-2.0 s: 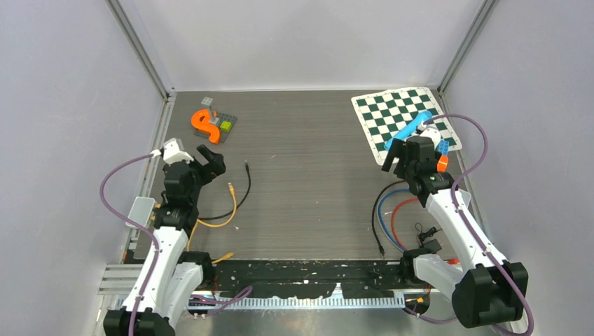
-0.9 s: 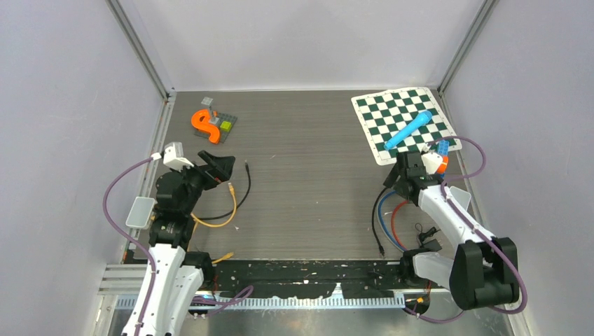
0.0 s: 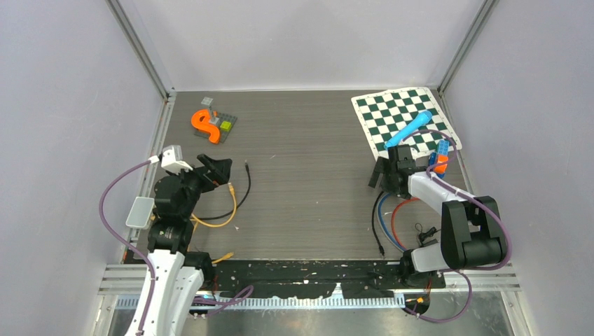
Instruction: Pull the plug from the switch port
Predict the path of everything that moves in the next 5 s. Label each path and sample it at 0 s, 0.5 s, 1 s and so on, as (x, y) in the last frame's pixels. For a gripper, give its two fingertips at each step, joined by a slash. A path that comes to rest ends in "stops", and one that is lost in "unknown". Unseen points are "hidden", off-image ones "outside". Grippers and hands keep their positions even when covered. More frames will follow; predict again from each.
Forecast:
white network switch: (458, 197) (445, 190) (425, 185) hidden (424, 187) (424, 187) (421, 185) (407, 184) (380, 181) (359, 179) (359, 179)
black ethernet cable: (384, 206) (375, 204) (362, 204) (362, 204) (362, 204) (362, 204) (360, 204) (352, 210) (336, 223) (324, 233) (324, 233)
blue ethernet cable: (394, 216) (385, 216) (372, 217) (372, 217) (372, 217) (372, 217) (370, 217) (363, 220) (350, 229) (341, 236) (341, 236)
red ethernet cable: (410, 226) (403, 224) (393, 224) (393, 224) (393, 224) (393, 224) (391, 223) (385, 225) (375, 230) (367, 234) (367, 233)
black power adapter: (431, 245) (431, 245) (431, 245) (431, 245) (431, 245) (431, 245) (429, 245) (425, 242) (416, 234) (409, 228) (407, 226)
robot's left gripper: (207, 166)/(229, 159) (206, 167)/(228, 159) (207, 167)/(229, 159) (207, 167)/(229, 159) (206, 167)/(228, 159) (206, 167)/(228, 159) (207, 167)/(229, 160) (208, 167)/(230, 160) (209, 167)/(230, 160) (212, 167)/(233, 160) (240, 165)/(259, 163)
robot's right gripper: (374, 186)/(397, 194) (356, 191)/(376, 194) (335, 210)/(354, 208) (390, 155)/(417, 166) (424, 166)/(445, 184) (419, 164)/(439, 180) (415, 170)/(435, 185) (400, 168)/(419, 182) (373, 168)/(393, 175) (341, 179)/(360, 176) (357, 161)/(382, 161)

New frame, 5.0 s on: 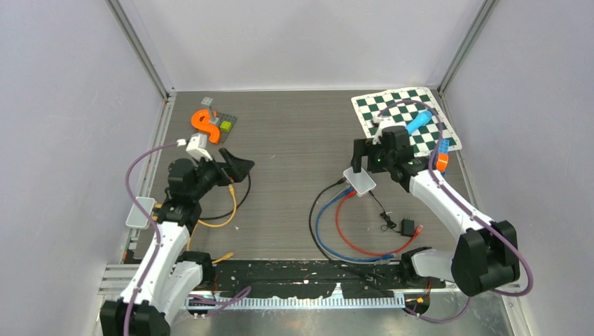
white network switch: (359, 179) (359, 179) (359, 179) (359, 179) (359, 179) (359, 179) (358, 178) (344, 175) (321, 182) stops
black ethernet cable: (324, 233) (324, 233) (324, 233) (324, 233) (324, 233) (324, 233) (324, 233) (318, 233) (315, 244) stops
black power adapter: (407, 226) (407, 226) (407, 226) (407, 226) (407, 226) (407, 226) (407, 226) (404, 226) (390, 216) hidden hidden
robot's left gripper: (234, 165)/(253, 162) (309, 142)/(323, 145) (343, 163)/(355, 166) (345, 169)/(356, 170) (346, 169)/(355, 170) (343, 170)/(355, 172) (343, 173)/(353, 174) (327, 175)/(336, 176) (309, 190)/(319, 190) (297, 192)/(312, 194) (290, 210)/(305, 212)
robot's right gripper: (353, 164)/(378, 161) (373, 176)/(394, 188) (369, 179)/(385, 192) (366, 178)/(378, 189) (365, 177)/(375, 187) (365, 178)/(376, 187) (359, 180)/(371, 188) (342, 180)/(356, 184) (323, 185)/(338, 185) (334, 168)/(355, 164) (338, 216)/(354, 216)

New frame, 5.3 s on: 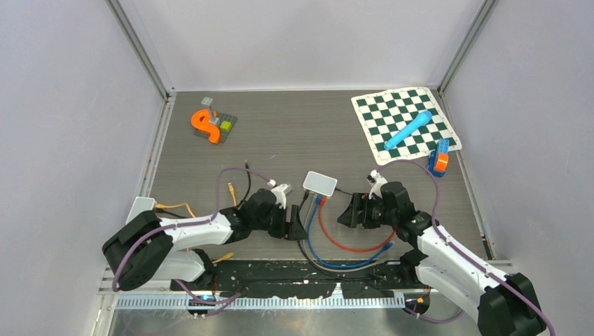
white network switch: (319, 183) (319, 183) (323, 181) (326, 180) (326, 180) (326, 180) (326, 181) (326, 184) (326, 193) stops
black ethernet cable: (316, 245) (316, 245) (320, 244) (322, 244) (322, 244) (322, 244) (322, 244) (327, 247) (335, 254) stops
blue ethernet cable: (337, 245) (337, 245) (344, 243) (349, 242) (349, 242) (349, 242) (349, 242) (359, 242) (372, 241) stops
red ethernet cable: (357, 232) (357, 232) (363, 229) (367, 226) (367, 226) (367, 226) (367, 226) (374, 223) (380, 215) stops
grey ethernet cable: (334, 249) (334, 249) (340, 246) (344, 245) (344, 245) (344, 245) (344, 245) (355, 245) (369, 247) stops
robot's left gripper: (292, 231)/(307, 235) (304, 249)/(318, 252) (321, 247)/(334, 250) (306, 241)/(323, 246) (289, 186)/(313, 191) (302, 175)/(321, 177) (312, 179)/(324, 180) (310, 191)/(321, 192) (311, 201)/(322, 203) (314, 199)/(326, 201) (310, 202)/(323, 205)
robot's right gripper: (338, 220)/(354, 220) (340, 219)/(356, 220) (344, 216)/(362, 217) (346, 203)/(365, 203) (336, 186)/(356, 191) (328, 181)/(342, 190) (328, 181)/(341, 188) (329, 185)/(340, 189) (331, 197)/(342, 200) (334, 207)/(345, 210) (342, 187)/(359, 190)

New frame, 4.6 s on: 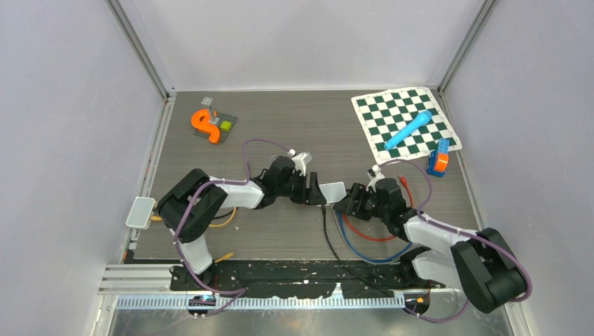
red ethernet cable: (381, 216) (381, 216) (381, 217) (381, 217) (381, 217) (381, 217) (381, 217) (380, 219) (377, 226) stops
robot's left gripper: (314, 199)/(326, 201) (310, 202)/(323, 205) (310, 203)/(323, 204) (313, 202)/(324, 203) (314, 199)/(326, 200) (314, 199)/(326, 200) (312, 199)/(324, 200) (312, 198)/(325, 200) (313, 199)/(326, 200) (298, 204)/(313, 205) (278, 192)/(299, 197)
robot's right gripper: (334, 207)/(345, 210) (341, 187)/(359, 190) (333, 186)/(348, 188) (333, 192)/(346, 196) (334, 197)/(344, 200) (334, 198)/(347, 200) (336, 178)/(351, 180) (330, 180)/(344, 183) (331, 189)/(343, 191) (343, 184)/(362, 185) (359, 180)/(382, 182)

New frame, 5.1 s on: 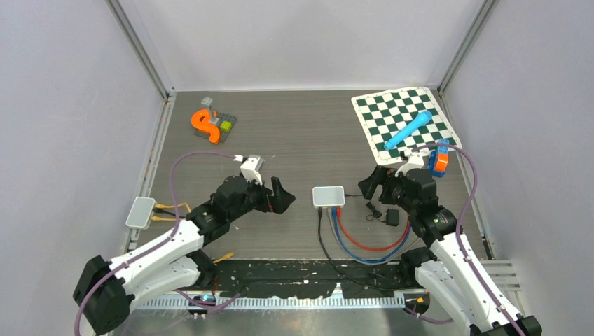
robot's left gripper: (272, 191)/(294, 196) (266, 171)/(291, 177) (268, 173)/(293, 180) (270, 171)/(295, 180) (303, 170)/(321, 188) (317, 176)/(326, 199) (321, 181)/(328, 205) (317, 181)/(324, 204) (308, 145)/(326, 168) (296, 133)/(320, 149) (317, 142)/(334, 164)
robot's right gripper: (360, 184)/(382, 186) (360, 181)/(382, 186) (360, 181)/(382, 190) (355, 182)/(372, 190) (348, 195)/(359, 205) (352, 191)/(360, 203) (360, 185)/(367, 198) (360, 188)/(367, 201) (364, 178)/(375, 195) (377, 171)/(388, 188) (374, 173)/(386, 192)

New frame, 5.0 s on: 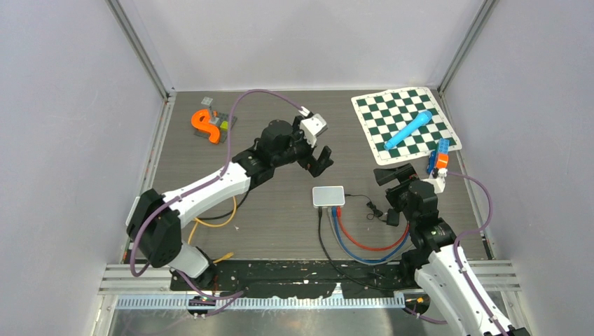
robot's left gripper: (315, 140)/(333, 161) (319, 132)/(338, 151) (280, 137)/(306, 147) (290, 150)/(312, 165) (328, 181)/(334, 207) (323, 186)/(328, 210) stops
robot's right gripper: (375, 171)/(387, 190) (372, 177)/(383, 196) (371, 177)/(382, 196) (368, 176)/(379, 195) (366, 184)/(375, 203) (364, 184)/(373, 203) (359, 188)/(367, 204) (358, 188)/(364, 202) (354, 195)/(357, 205) (350, 192)/(351, 199) (345, 187)/(345, 194)

